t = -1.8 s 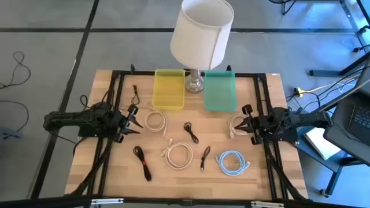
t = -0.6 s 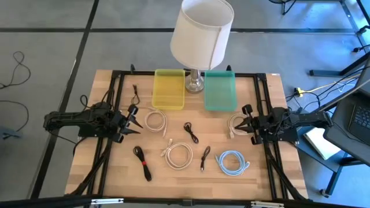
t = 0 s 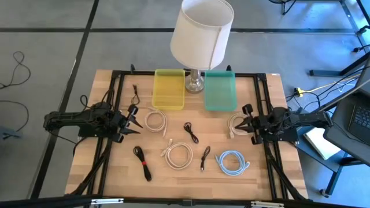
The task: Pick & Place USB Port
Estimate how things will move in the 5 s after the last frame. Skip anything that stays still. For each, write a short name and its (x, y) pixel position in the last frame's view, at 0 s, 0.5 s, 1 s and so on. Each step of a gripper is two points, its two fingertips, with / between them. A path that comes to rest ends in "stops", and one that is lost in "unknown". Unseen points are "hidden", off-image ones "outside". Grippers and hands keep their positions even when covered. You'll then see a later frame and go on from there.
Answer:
robot's left gripper: (143, 129)/(141, 133) (143, 129)/(141, 133) (144, 118)/(143, 123) (127, 87)/(127, 90) (123, 80)/(123, 82) (125, 71)/(127, 75) (127, 86)/(130, 88) (136, 86)/(139, 87) (136, 89)/(142, 91) (137, 89)/(142, 90) (130, 90)/(135, 91)
robot's right gripper: (235, 128)/(235, 128) (234, 123)/(234, 122) (237, 105)/(237, 104) (238, 101)/(238, 101) (250, 93)/(250, 93) (267, 84)/(267, 84) (251, 83)/(252, 82) stops

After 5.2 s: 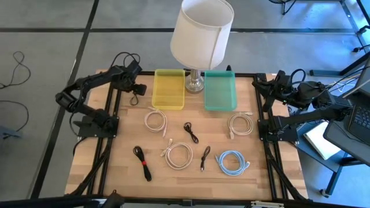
thin black USB cable: (135, 96) (134, 96) (132, 94) (133, 81) (139, 86) (170, 98) (182, 105) (183, 112) (185, 109) (187, 106) (217, 100)
robot's left gripper: (131, 91)/(136, 93) (132, 94)/(137, 95) (135, 93)/(136, 93) (137, 79)/(137, 80) (141, 86)/(141, 87) (171, 98)/(171, 99) (182, 106)/(182, 107) (184, 112)/(183, 113) (184, 110)/(184, 111) (186, 106)/(184, 110) (177, 101)/(175, 108)
robot's right gripper: (252, 83)/(252, 83) (252, 84)/(252, 84) (252, 84)/(252, 84) (251, 85)/(252, 84) (243, 94)/(243, 93) (226, 98)/(226, 97) (200, 107)/(200, 107) (190, 111)/(190, 106) (180, 107)/(181, 100) (184, 102)/(184, 101) (217, 95)/(217, 94)

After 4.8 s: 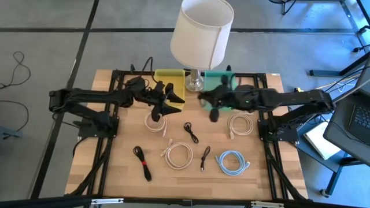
thin black USB cable: (202, 98) (239, 103) (235, 101) (228, 98) (221, 96) (215, 95) stops
robot's left gripper: (184, 102)/(181, 110) (165, 95)/(166, 102) (159, 87)/(161, 94) (159, 87)/(161, 94) (158, 87)/(160, 94) (158, 87)/(160, 94) (157, 89)/(159, 96) (155, 93)/(158, 99) (153, 95)/(156, 101) (151, 110)/(153, 115) (151, 99)/(154, 105)
robot's right gripper: (200, 96)/(200, 95) (237, 94)/(238, 94) (234, 98)/(234, 98) (226, 88)/(227, 88) (223, 88)/(223, 88) (222, 88)/(223, 86) (223, 86)/(227, 83) (240, 103)/(241, 102) (235, 124)/(235, 123) (223, 131)/(222, 129) (211, 156)/(211, 154)

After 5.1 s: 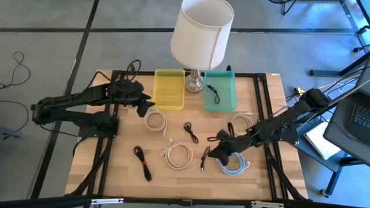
robot's right gripper: (208, 155)/(208, 153) (194, 139)/(195, 137) (187, 137)/(190, 131) (191, 132)/(194, 128) (190, 134)/(192, 129) (188, 137)/(191, 132) (190, 131)/(190, 130) (192, 133)/(192, 132) (223, 116)/(223, 116) (230, 103)/(231, 103) (228, 91)/(228, 91)

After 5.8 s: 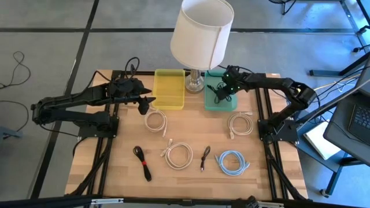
robot's left gripper: (152, 92)/(155, 98) (152, 92)/(155, 98) (152, 92)/(155, 98) (151, 90)/(155, 96) (150, 89)/(155, 95) (151, 91)/(155, 97) (152, 97)/(154, 104) stops
robot's right gripper: (223, 92)/(224, 91) (221, 91)/(225, 89) (237, 88)/(242, 85) (247, 120)/(249, 118) (230, 150)/(231, 148) (207, 165)/(208, 164) (195, 154)/(198, 152) (198, 158)/(203, 154) (200, 154)/(206, 153) (203, 159)/(208, 159) (209, 153)/(211, 153)

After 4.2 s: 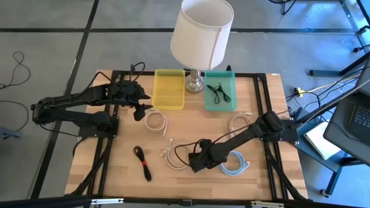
dark brown bundled USB cable: (205, 158) hidden hidden hidden hidden hidden hidden (223, 92) stops
robot's right gripper: (202, 159)/(207, 158) (206, 158)/(207, 157) (214, 151)/(216, 151) (235, 122)/(236, 121) (229, 102)/(230, 102) (229, 89)/(231, 89) (224, 94)/(225, 94) (223, 96)/(224, 96) (220, 95)/(227, 92) (234, 89)/(242, 85) (230, 117)/(235, 115)

